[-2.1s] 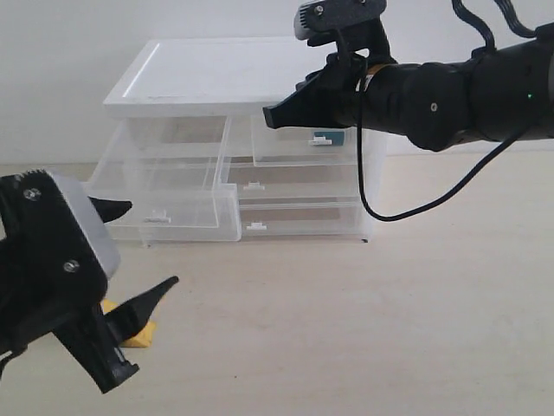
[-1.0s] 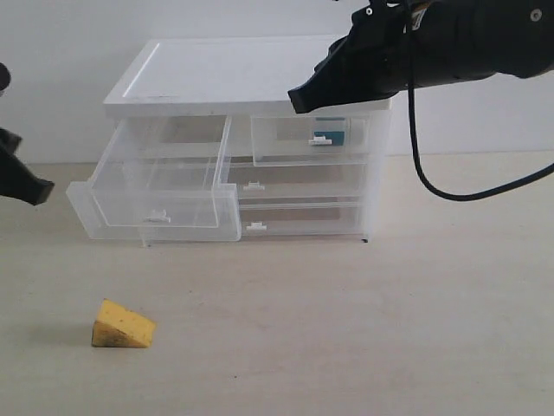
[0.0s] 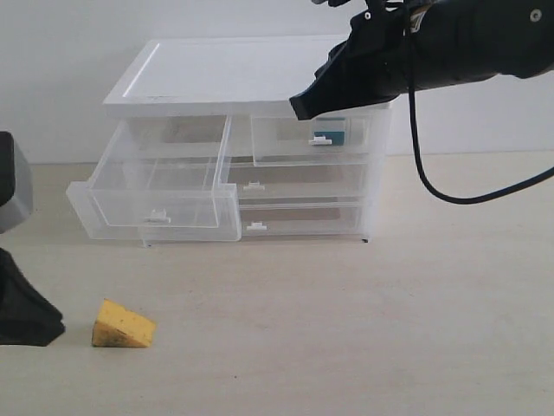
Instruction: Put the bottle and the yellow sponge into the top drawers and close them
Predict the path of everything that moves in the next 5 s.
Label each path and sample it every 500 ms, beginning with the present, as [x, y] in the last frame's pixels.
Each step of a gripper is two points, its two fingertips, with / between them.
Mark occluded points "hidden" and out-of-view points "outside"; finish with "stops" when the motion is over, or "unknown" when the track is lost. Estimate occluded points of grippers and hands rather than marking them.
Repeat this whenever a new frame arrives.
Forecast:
yellow wedge sponge: [122, 327] [122, 327] [122, 327] [122, 327] [123, 327] [125, 325] [128, 321] [105, 332] [119, 232] [162, 135] [176, 160]
robot's left gripper: [54, 331]/[54, 336] [24, 281]/[35, 302] [70, 290]/[76, 353] [98, 293]/[98, 354] [108, 293]/[108, 352] [111, 288]/[108, 344] [125, 299]/[123, 340] [116, 309]/[116, 340] [77, 132]/[99, 155] [149, 134]/[164, 153] [165, 144]/[179, 160]

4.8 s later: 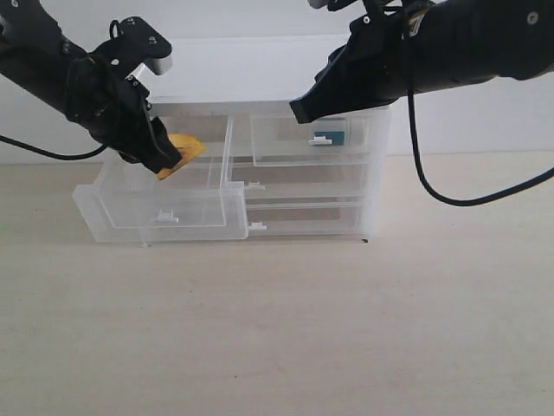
yellow wedge sponge: [177, 153] [173, 170] [173, 170] [173, 170] [173, 170] [178, 153] [185, 135] [189, 125] stops
small clear plastic drawer: [166, 185] [164, 185] [164, 185] [164, 185] [164, 185] [175, 169] [186, 149] [191, 138] stops
robot's left gripper: [164, 142]/[178, 159] [165, 137]/[190, 166] [143, 85]/[171, 116] [97, 191]/[99, 194] [112, 242]/[114, 244] [138, 204]/[141, 206] [164, 177]/[167, 179] [175, 159]/[177, 161] [97, 140]/[100, 142] outside outside
robot's right gripper: [321, 82]/[321, 82] [321, 81]/[321, 81] [321, 80]/[321, 80] [321, 80]/[321, 80] [321, 83]/[321, 83] [321, 84]/[321, 84] [321, 84]/[321, 84] [321, 84]/[321, 84] [406, 133]/[406, 133] outside outside

